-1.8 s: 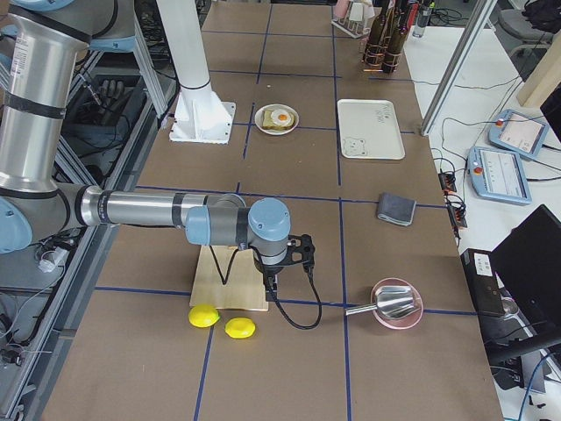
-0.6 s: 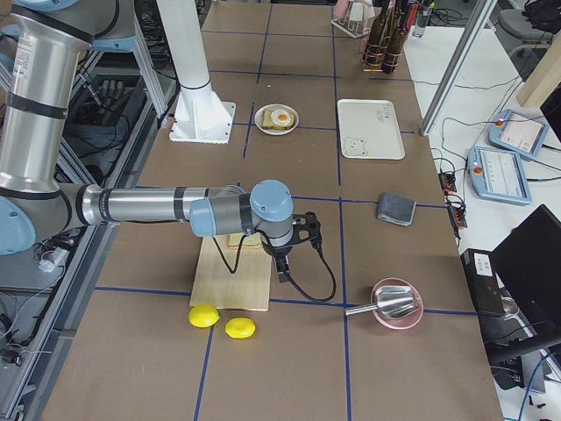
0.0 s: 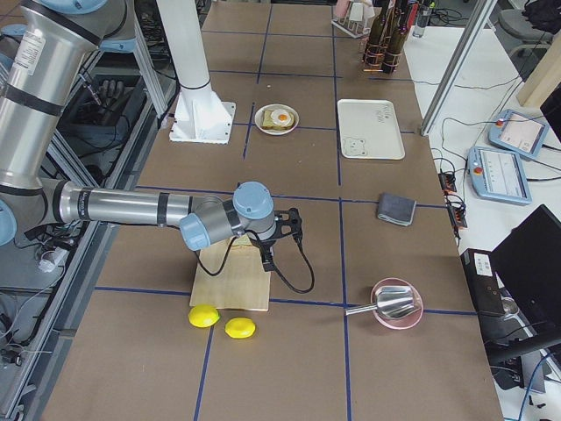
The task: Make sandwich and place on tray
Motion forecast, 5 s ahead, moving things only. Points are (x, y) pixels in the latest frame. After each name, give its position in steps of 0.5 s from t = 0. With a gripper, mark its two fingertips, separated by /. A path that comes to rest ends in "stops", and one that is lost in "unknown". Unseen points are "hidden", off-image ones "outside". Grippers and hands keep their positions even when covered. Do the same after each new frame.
plain bread slice: (245, 237) (245, 237) (245, 237) (245, 237) (245, 237) (245, 237) (245, 237) (246, 235) (247, 233) (256, 202) (267, 168)
robot's right gripper: (267, 238)/(271, 266) (260, 229)/(262, 255) (257, 230)/(259, 251) (255, 232)/(257, 249) (256, 235)/(257, 247) (255, 239)/(256, 249) (255, 239)/(255, 248) (255, 243)/(255, 244) (254, 237)/(254, 238) (254, 218)/(254, 219) (268, 189)/(269, 190)

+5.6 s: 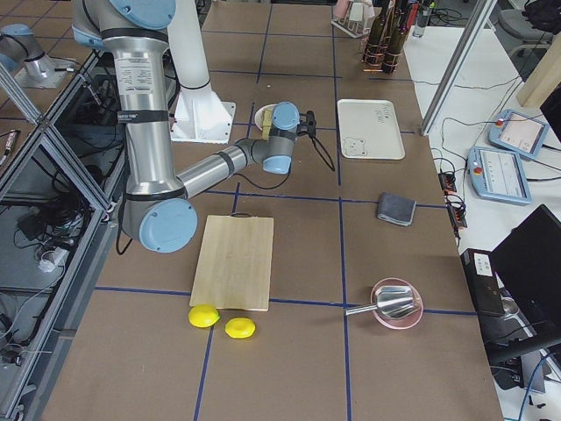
plain bread slice: (279, 127) (279, 121) (280, 114) stops
robot's left gripper: outside outside outside outside outside outside outside outside (324, 29)/(317, 33) (305, 67)/(301, 71) (292, 93)/(290, 97)
robot's right gripper: (285, 139)/(285, 139) (286, 115)/(286, 115) (284, 115)/(284, 116) (285, 115)/(286, 115) (285, 116)/(285, 118) (295, 119)/(296, 133) (311, 143)/(313, 162) (316, 192)/(324, 213) (313, 240)/(322, 266) (299, 264)/(307, 294) (289, 270)/(296, 301)

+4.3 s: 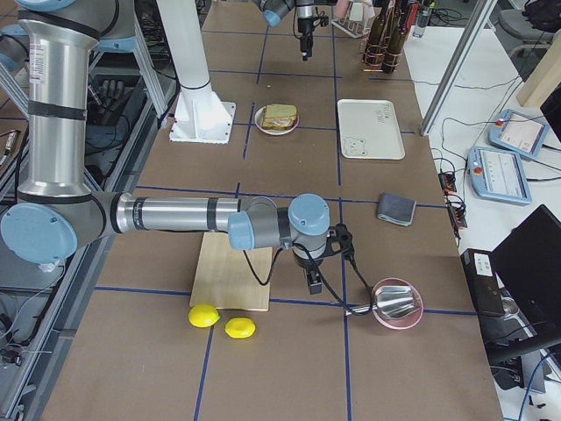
plain bread slice: (280, 112) (280, 112) (280, 112) (280, 112) (294, 106) (309, 99) (325, 92) (349, 101) (372, 112) (372, 115) (373, 119)
round white plate: (277, 119) (277, 119) (277, 119) (277, 119) (291, 113) (305, 107) (320, 101) (346, 110) (370, 121) (371, 124) (372, 127)
bread slice with fried egg: (278, 119) (278, 119) (278, 119) (278, 119) (292, 113) (307, 107) (323, 100) (349, 109) (372, 120) (372, 123) (373, 126)
robot's left gripper: (312, 57)/(307, 60) (295, 85)/(293, 89) (287, 101)/(286, 104) (283, 107)/(282, 109) (280, 110)/(280, 110) (285, 105)/(285, 105) (314, 90)/(314, 90) (354, 93)/(354, 93) (368, 107)/(368, 107) (370, 108)/(371, 111) (361, 86)/(362, 92)
robot's right gripper: (305, 257)/(313, 286) (290, 270)/(298, 300) stops

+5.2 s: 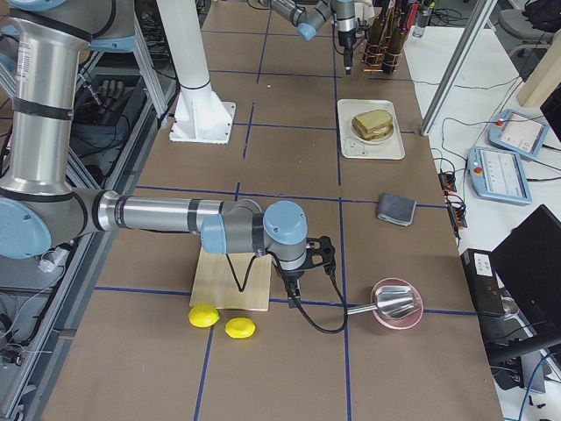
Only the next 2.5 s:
robot's left gripper: (353, 72)/(352, 78) (341, 17)/(335, 26) outside/(313, 0) outside stops
robot's right gripper: (290, 270)/(294, 301) (291, 265)/(295, 296) (290, 266)/(293, 297) (289, 266)/(293, 297) (284, 269)/(289, 300) (275, 274)/(279, 305)

